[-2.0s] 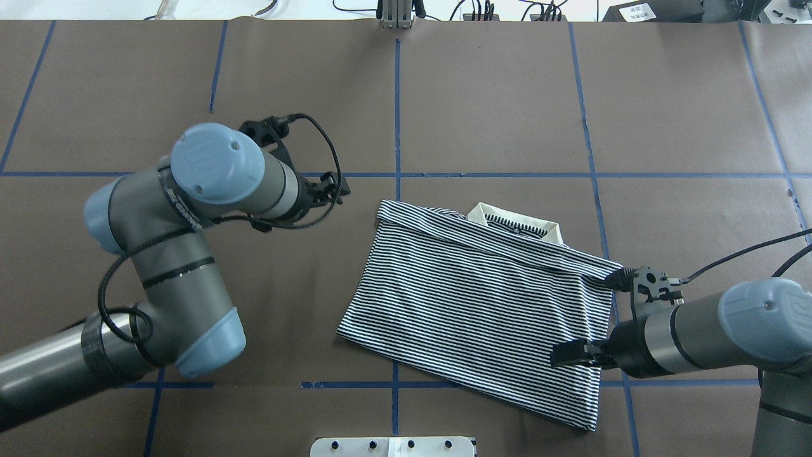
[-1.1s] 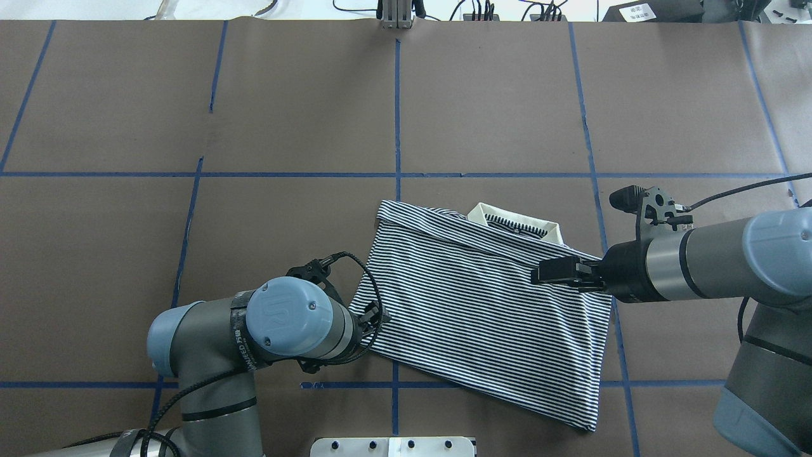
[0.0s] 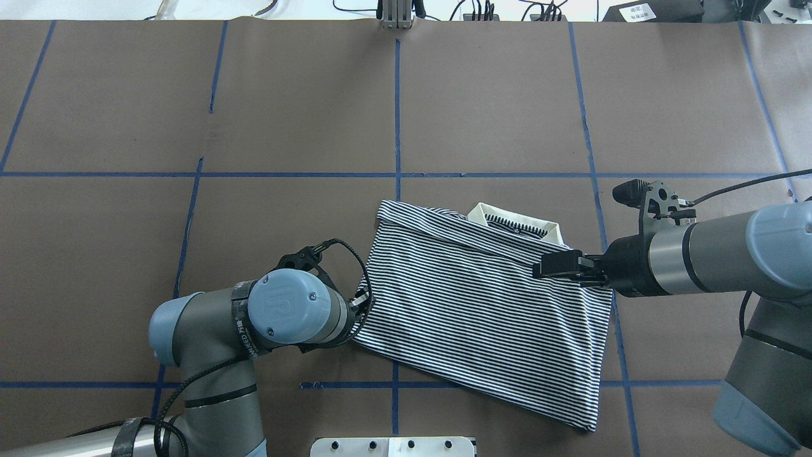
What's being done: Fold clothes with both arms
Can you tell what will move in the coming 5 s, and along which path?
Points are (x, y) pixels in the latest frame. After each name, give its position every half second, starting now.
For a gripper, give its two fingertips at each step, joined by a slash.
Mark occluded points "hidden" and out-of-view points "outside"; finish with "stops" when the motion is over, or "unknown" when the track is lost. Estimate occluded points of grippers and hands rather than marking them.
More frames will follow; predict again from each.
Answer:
striped shirt with white collar: (482, 307) (460, 294) (438, 280) (404, 252) (388, 230) stops
robot's left gripper: (336, 331)/(359, 315) (342, 321)/(344, 320) (319, 261)/(320, 261) (307, 145)/(308, 144) (318, 107)/(327, 103) (302, 113)/(343, 101) (276, 135)/(322, 122) (244, 146)/(293, 137) (230, 151)/(279, 142) stops
robot's right gripper: (533, 272)/(577, 281) (534, 272)/(578, 280) (535, 271)/(579, 280) (537, 271)/(580, 279) (538, 268)/(581, 277) (524, 255)/(569, 260) (456, 239)/(506, 239) (410, 247)/(457, 244) (429, 263)/(475, 257) (431, 272)/(476, 264) (436, 272)/(481, 263)

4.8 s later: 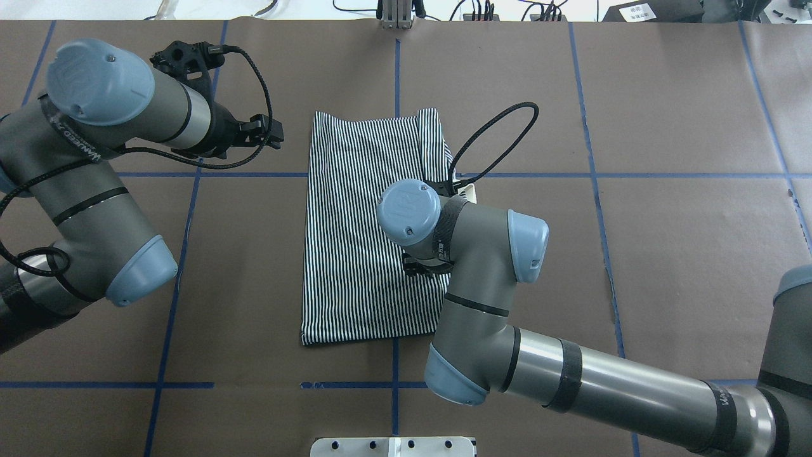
striped shirt with white collar: (386, 227) (386, 227) (392, 229) (400, 231) (403, 232) stops
robot's right gripper: (433, 273)/(478, 264) (441, 271)/(486, 262) (452, 266)/(497, 256) (484, 262)/(530, 251) (523, 256)/(569, 242) (505, 220)/(551, 203) (444, 190)/(487, 174) (441, 193)/(482, 177) (449, 198)/(489, 182) (467, 186)/(507, 168) (524, 148)/(564, 126)

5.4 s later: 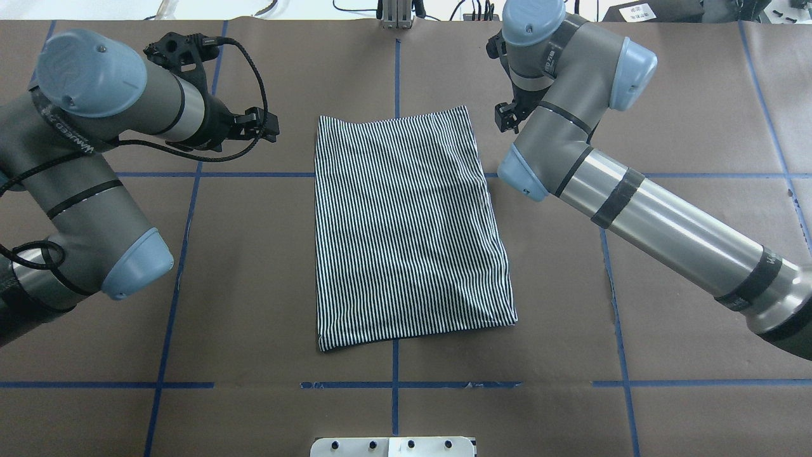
robot's left gripper: (222, 146)/(272, 137) (259, 195)/(306, 174) (309, 291)/(351, 262) (308, 333)/(349, 305) (307, 339)/(344, 313) (310, 338)/(344, 314) (325, 329)/(332, 324) stops
robot's right gripper: (514, 131)/(555, 110) (484, 149)/(529, 134) (486, 178)/(535, 171) (486, 180)/(535, 175) (483, 181)/(533, 176) (483, 181)/(533, 176) (484, 181)/(533, 176) (482, 184)/(531, 181) (451, 225)/(501, 234) (425, 267)/(467, 294) (430, 279)/(470, 307)

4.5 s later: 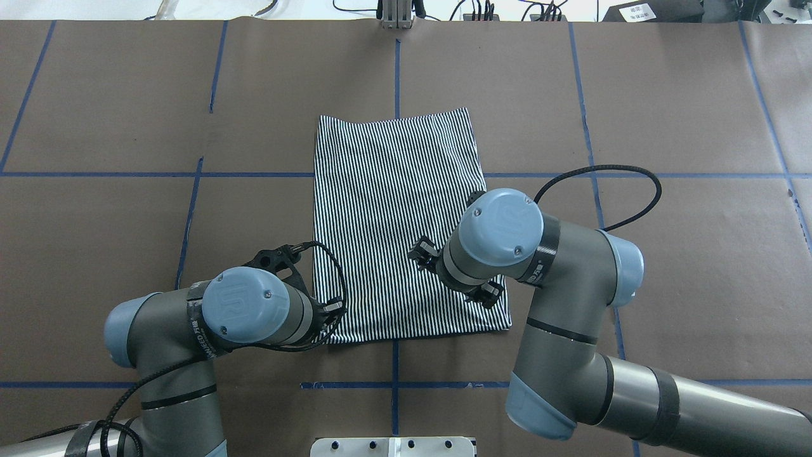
striped shirt with white collar: (406, 230) (406, 230) (406, 230) (405, 230) (405, 230) (404, 232) (403, 235) (402, 248) (400, 284) (401, 264) (402, 240)
robot's left gripper: (321, 325)/(322, 325) (325, 324)/(326, 324) (326, 324)/(327, 324) (326, 323)/(327, 322) (327, 322)/(328, 321) (326, 320)/(327, 320) (326, 321)/(327, 320) (319, 340)/(320, 339) (308, 383)/(309, 383) (316, 352)/(317, 351) (310, 286)/(311, 285)
robot's right gripper: (425, 269)/(467, 296) (431, 279)/(471, 307) (437, 284)/(477, 311) (441, 284)/(480, 311) (445, 287)/(478, 309) (453, 295)/(462, 301) (452, 295)/(455, 297) (447, 313)/(450, 316) (443, 356)/(446, 358) (450, 306)/(454, 309) (443, 241)/(447, 243)

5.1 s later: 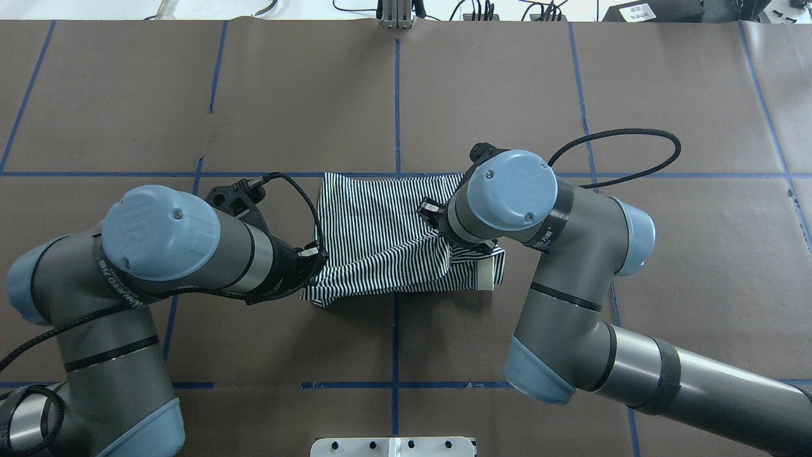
robot's left gripper: (310, 280)/(311, 280) (314, 240)/(315, 239) (271, 125)/(288, 116) (235, 113)/(279, 91) (196, 116)/(243, 99) (187, 120)/(234, 103) (187, 120)/(234, 103) (188, 120)/(236, 103) (188, 118)/(236, 102) (131, 96)/(182, 87) outside/(6, 83)
robot's right gripper: (442, 235)/(446, 237) (442, 214)/(445, 216) (432, 138)/(453, 151) (425, 117)/(466, 138) (403, 178)/(449, 191) (391, 223)/(436, 226) (409, 203)/(453, 200) (466, 144)/(509, 132) (509, 101)/(553, 83) (584, 84)/(632, 71) (783, 116)/outside

